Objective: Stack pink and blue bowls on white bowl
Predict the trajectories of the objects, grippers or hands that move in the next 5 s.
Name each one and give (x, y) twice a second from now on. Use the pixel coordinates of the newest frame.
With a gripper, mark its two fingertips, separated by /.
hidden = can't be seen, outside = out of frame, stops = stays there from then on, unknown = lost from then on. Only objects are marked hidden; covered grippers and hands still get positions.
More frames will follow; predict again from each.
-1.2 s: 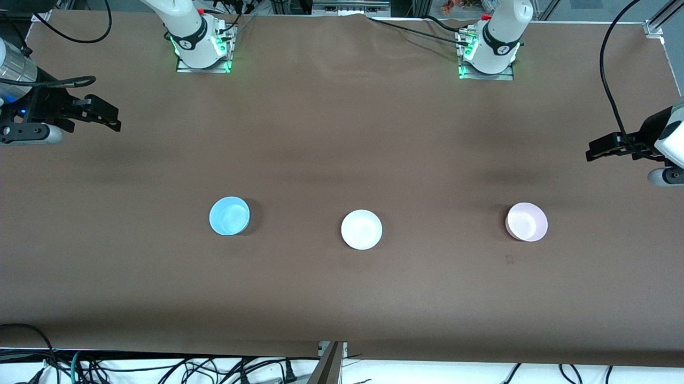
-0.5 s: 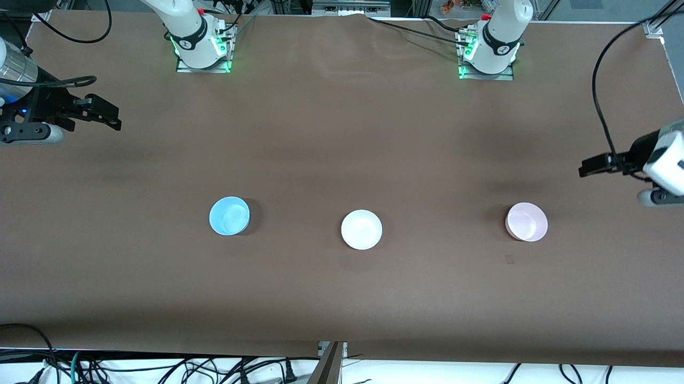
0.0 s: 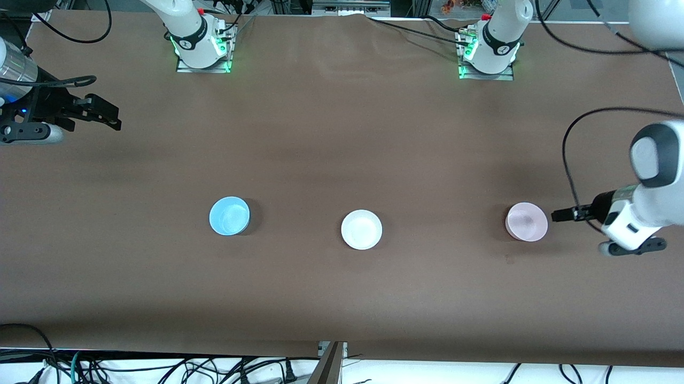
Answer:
pink bowl: (526, 222) (526, 222) (526, 222) (525, 222) (516, 229) (445, 237) (374, 233) (358, 230) stops
robot's left gripper: (554, 217)/(586, 213) (541, 231)/(568, 230) (533, 225)/(555, 223) (537, 223)/(546, 223) (540, 225)/(541, 225) (461, 234)/(462, 234) (382, 225)/(383, 225) stops
robot's right gripper: (75, 127)/(118, 127) (75, 127)/(118, 127) (75, 127)/(118, 127) (75, 127)/(118, 127) (76, 128)/(118, 127) (78, 135)/(120, 134) (114, 170)/(153, 169) (149, 197)/(183, 195) (182, 215)/(213, 212) (195, 218)/(223, 216) (199, 218)/(222, 216)

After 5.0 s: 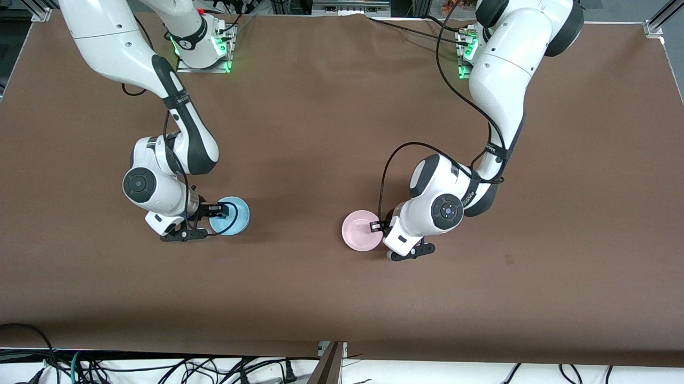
blue bowl: (230, 215) (230, 215) (235, 214) (277, 215) (347, 217) (363, 224) (363, 227) stops
robot's left gripper: (379, 226)/(379, 226) (375, 228)/(389, 225) (468, 226)/(502, 218) (585, 174)/(624, 168) (584, 155)/(626, 150) (573, 156)/(615, 152) (575, 158)/(617, 154) (576, 159)/(617, 155) stops
robot's right gripper: (199, 218)/(222, 216) (208, 218)/(216, 217) (215, 215)/(216, 215) (258, 213)/(259, 213) (335, 208)/(335, 208) (348, 215)/(349, 215) (348, 217)/(348, 217) (347, 218)/(348, 219) (337, 215)/(355, 225) (295, 217)/(325, 227) (190, 185)/(228, 188)

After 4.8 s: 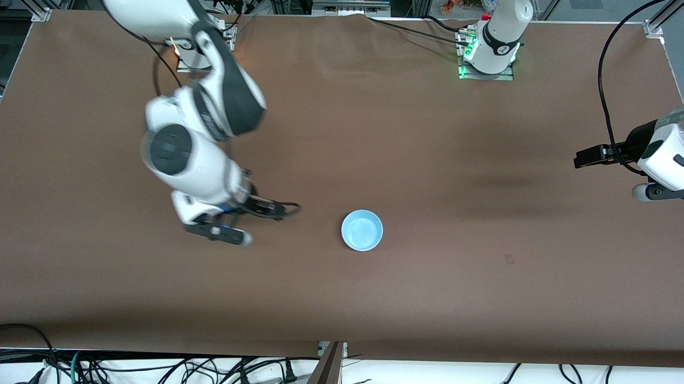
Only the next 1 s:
robot's right gripper: (241, 207)/(275, 216) (139, 156)/(178, 154) (116, 137)/(155, 134)

